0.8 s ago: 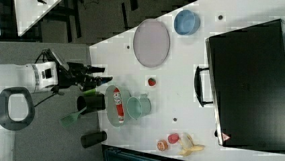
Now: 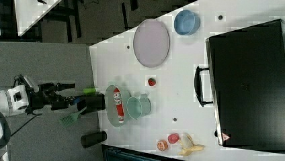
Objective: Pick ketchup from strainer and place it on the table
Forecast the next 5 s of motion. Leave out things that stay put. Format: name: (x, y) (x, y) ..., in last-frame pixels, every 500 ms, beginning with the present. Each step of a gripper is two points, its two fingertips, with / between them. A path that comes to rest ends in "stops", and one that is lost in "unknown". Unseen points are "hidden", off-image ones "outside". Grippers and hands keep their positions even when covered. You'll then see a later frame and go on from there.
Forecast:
red ketchup bottle: (119, 105) (119, 105) (119, 105) (119, 104) (119, 103) (119, 102) (109, 100) (93, 96) (93, 86) (125, 66) (143, 64)
black robot gripper: (80, 100)/(75, 86) (88, 105)/(84, 96) (96, 110)/(93, 107) (113, 110)/(110, 108) (116, 107)/(113, 105) (119, 104)/(117, 103) (112, 102)/(109, 100) (97, 99)/(93, 97) (97, 91)/(92, 89) (129, 73)/(124, 70) (146, 70)/(142, 68)

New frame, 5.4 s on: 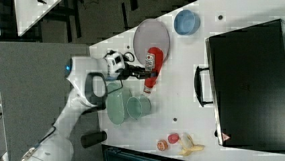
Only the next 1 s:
red ketchup bottle: (153, 68) (159, 77) (164, 87)
black robot gripper: (157, 74)/(152, 72) (161, 80)/(157, 77) (166, 86)/(162, 83)

